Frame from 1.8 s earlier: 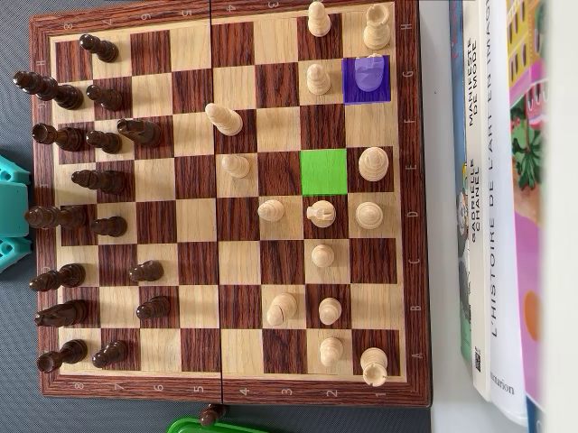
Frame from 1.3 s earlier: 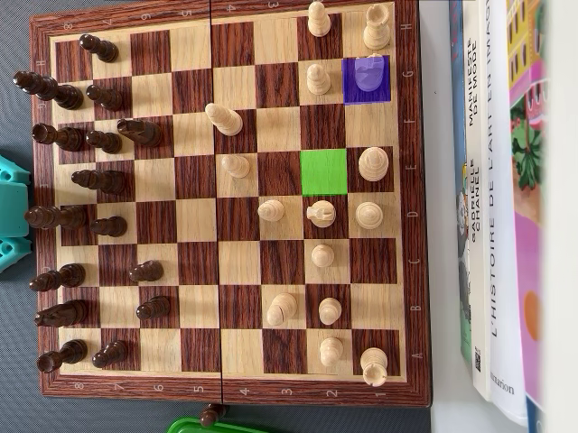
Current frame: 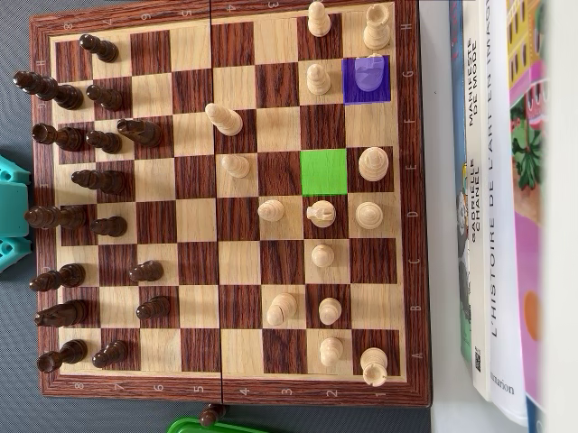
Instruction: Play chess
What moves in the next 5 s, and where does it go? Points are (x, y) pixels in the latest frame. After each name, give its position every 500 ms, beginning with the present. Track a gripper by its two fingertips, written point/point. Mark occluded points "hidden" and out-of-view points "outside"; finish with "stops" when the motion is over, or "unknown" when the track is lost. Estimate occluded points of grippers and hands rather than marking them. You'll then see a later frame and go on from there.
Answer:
gripper: outside outside outside outside (211, 11)/(217, 37) (268, 34)/(270, 57) (339, 37)/(339, 57) (376, 34)/(375, 52) (384, 47)/(383, 64) (389, 43)/(388, 60) (387, 49)/(386, 65)

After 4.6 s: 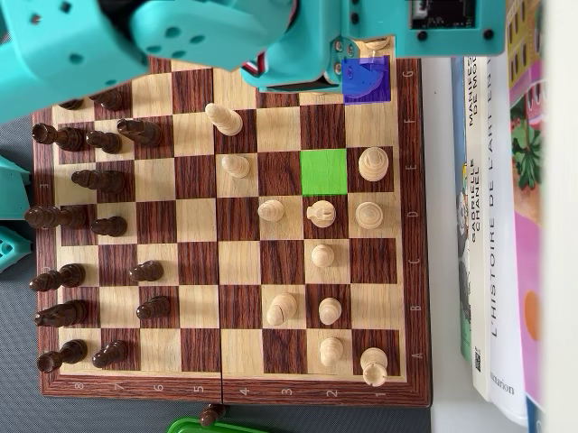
white knight chess piece: (369, 72) (369, 72) (370, 69) (363, 72) (334, 88) hidden hidden hidden hidden hidden hidden
gripper: (390, 41)/(389, 57) (388, 50)/(386, 67) (387, 50)/(387, 53) (390, 56)/(390, 59) (355, 71)/(355, 74) (322, 126)/(322, 128) (325, 157)/(325, 159) (339, 159)/(339, 161) (338, 165)/(338, 168) (328, 167)/(328, 170) (329, 167)/(328, 173)

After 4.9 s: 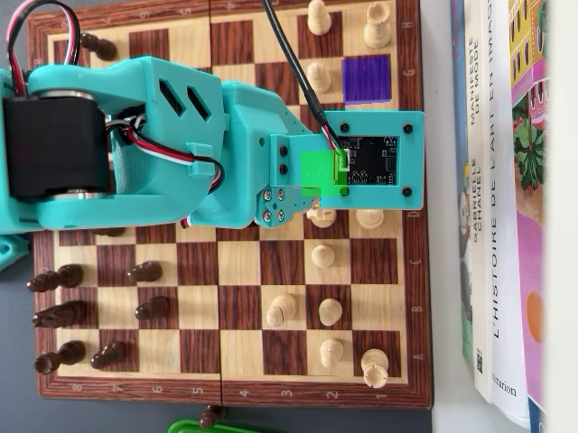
gripper: (329, 167)/(328, 173) (329, 165)/(328, 178) (329, 164)/(328, 178) (334, 159)/(332, 174) (326, 148)/(326, 165) (268, 147)/(268, 166) (213, 173)/(212, 193) (157, 177)/(156, 198) (154, 185)/(154, 203) (169, 190)/(169, 206) (187, 190)/(187, 206)

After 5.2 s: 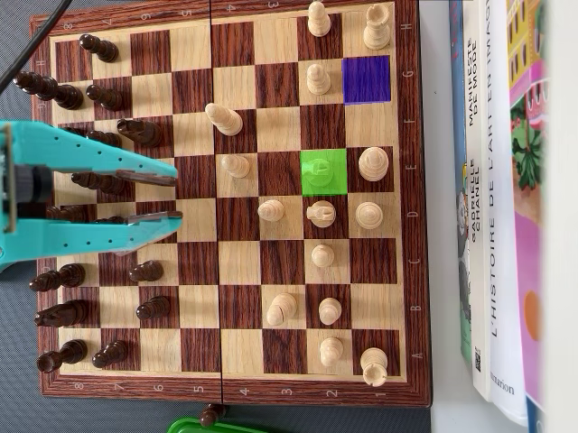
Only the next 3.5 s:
gripper: (189, 188)/(189, 204) (180, 180)/(180, 200) (56, 159)/(57, 188) outside outside outside outside outside

